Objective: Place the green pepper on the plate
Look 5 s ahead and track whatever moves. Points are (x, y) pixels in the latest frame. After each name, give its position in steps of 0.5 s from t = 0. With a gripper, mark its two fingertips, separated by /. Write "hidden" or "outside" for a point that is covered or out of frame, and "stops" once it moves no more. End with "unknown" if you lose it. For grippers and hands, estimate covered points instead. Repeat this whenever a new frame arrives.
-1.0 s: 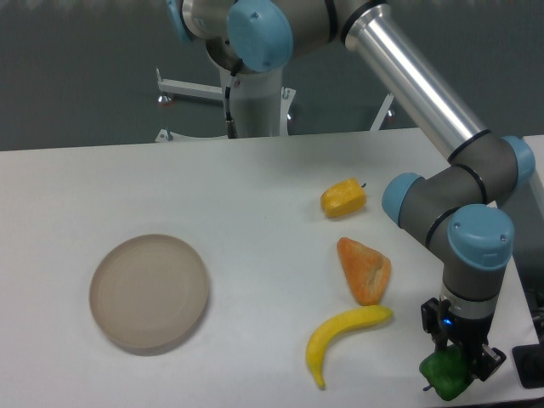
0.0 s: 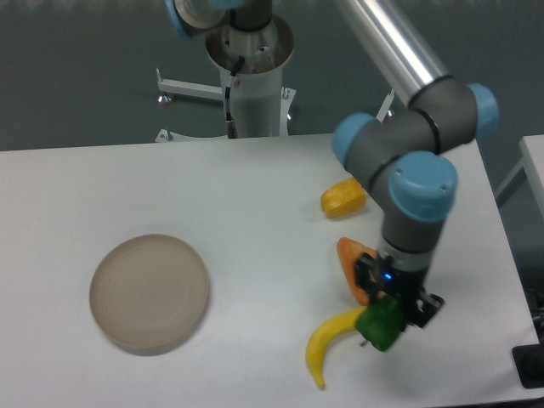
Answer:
green pepper: (381, 324) (256, 294) (155, 289) (146, 288) (137, 286) stops
gripper: (394, 319)/(378, 308) (269, 287)/(253, 278) (169, 286)/(155, 276) (146, 281)/(133, 271) (148, 283)/(138, 272) (143, 285)/(131, 272) (143, 285)/(131, 272) (152, 292)/(125, 261) (200, 289)/(165, 260) (315, 297)/(276, 270) (394, 289)/(351, 265)

